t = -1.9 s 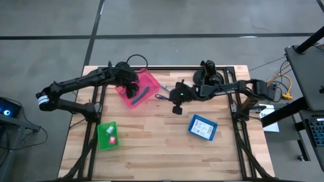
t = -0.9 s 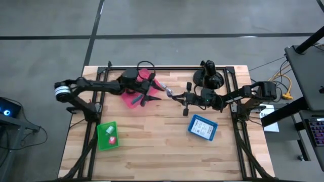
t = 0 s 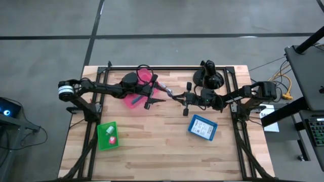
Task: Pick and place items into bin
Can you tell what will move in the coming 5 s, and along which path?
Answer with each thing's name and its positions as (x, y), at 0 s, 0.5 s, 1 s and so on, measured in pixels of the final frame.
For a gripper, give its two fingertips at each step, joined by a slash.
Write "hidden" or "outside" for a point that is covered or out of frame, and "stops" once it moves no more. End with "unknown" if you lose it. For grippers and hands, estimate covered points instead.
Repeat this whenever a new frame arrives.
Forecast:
purple coiled cable: (172, 96) (172, 96) (172, 96) (171, 96) (171, 97) (171, 96) (171, 96) (171, 95) (171, 93) (168, 87) (160, 81)
robot's left gripper: (168, 92)/(166, 100) (169, 87)/(168, 95) (168, 87)/(168, 95) (169, 94)/(168, 101) (173, 93)/(171, 100) (173, 90)/(172, 98) (173, 91)/(172, 99) (174, 94)/(174, 96) (174, 91)/(174, 92) (174, 88)/(174, 89) (166, 74)/(166, 74)

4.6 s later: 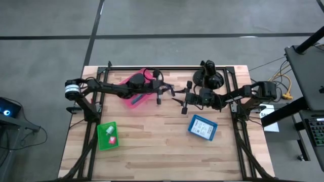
purple coiled cable: (168, 86) (158, 80) hidden hidden hidden hidden (141, 92) stops
robot's left gripper: (174, 85)/(174, 86) (164, 74)/(164, 74) (149, 72)/(149, 72) (142, 75)/(142, 76) (141, 75)/(143, 76) (142, 75)/(144, 77) (147, 78)/(149, 80) (148, 78)/(150, 81) (161, 86)/(162, 90) (168, 86)/(168, 94) (169, 86)/(169, 93)
robot's right gripper: (171, 98)/(172, 93) (171, 99)/(173, 92) (171, 99)/(173, 92) (171, 99)/(173, 92) (171, 99)/(173, 92) (171, 99)/(173, 92) (171, 100)/(173, 93) (170, 95)/(172, 90) (170, 94)/(172, 88) (178, 97)/(179, 91) (182, 98)/(183, 91)

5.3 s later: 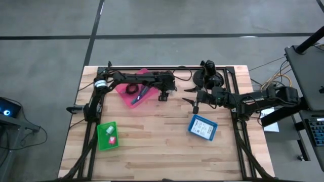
robot's left gripper: (169, 85)/(168, 92) (169, 85)/(168, 92) (169, 85)/(169, 92) (168, 89)/(167, 96) (168, 86)/(170, 92) (165, 85)/(170, 89) (164, 85)/(170, 87) (162, 88)/(166, 92) (163, 85)/(164, 91) (166, 83)/(165, 89) (167, 85)/(169, 92)
robot's right gripper: (182, 98)/(183, 91) (182, 97)/(183, 91) (182, 98)/(183, 91) (182, 98)/(183, 91) (182, 98)/(183, 91) (186, 97)/(188, 90) (190, 97)/(192, 91) stops

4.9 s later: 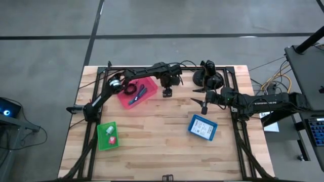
robot's left gripper: (168, 86)/(168, 92) (172, 83)/(178, 86) (166, 85)/(173, 88) (165, 86)/(171, 88) (167, 90)/(173, 92) (169, 86)/(174, 90) (164, 92)/(170, 96) (168, 89)/(175, 91) (165, 88)/(172, 90) stops

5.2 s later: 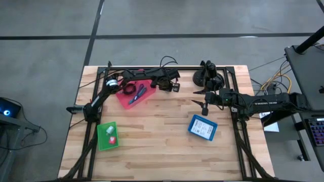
robot's left gripper: (167, 89)/(168, 89) (168, 91)/(168, 91) (170, 89)/(170, 89) (166, 85)/(166, 85) (158, 81)/(158, 81) (146, 84)/(146, 84) (135, 88)/(135, 88) (134, 92)/(134, 92) (137, 93)/(137, 93) (137, 95)/(137, 95) (137, 95)/(138, 96)

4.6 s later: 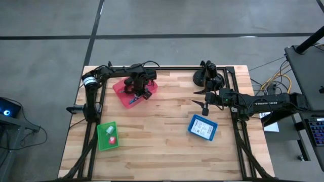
robot's left gripper: (137, 95)/(137, 95) (137, 94)/(138, 95) (138, 89)/(140, 92) (161, 81)/(162, 85) (148, 103)/(148, 107) (133, 108)/(133, 112) (129, 107)/(128, 112) (130, 108)/(130, 109) stops
robot's right gripper: (191, 100)/(193, 93) (191, 100)/(193, 93) (191, 100)/(193, 93) (191, 100)/(193, 93) (191, 100)/(193, 93) (191, 100)/(193, 93) (191, 100)/(193, 93) (191, 101)/(192, 95) (197, 104)/(197, 104) (204, 109)/(204, 109) (206, 112)/(206, 112)

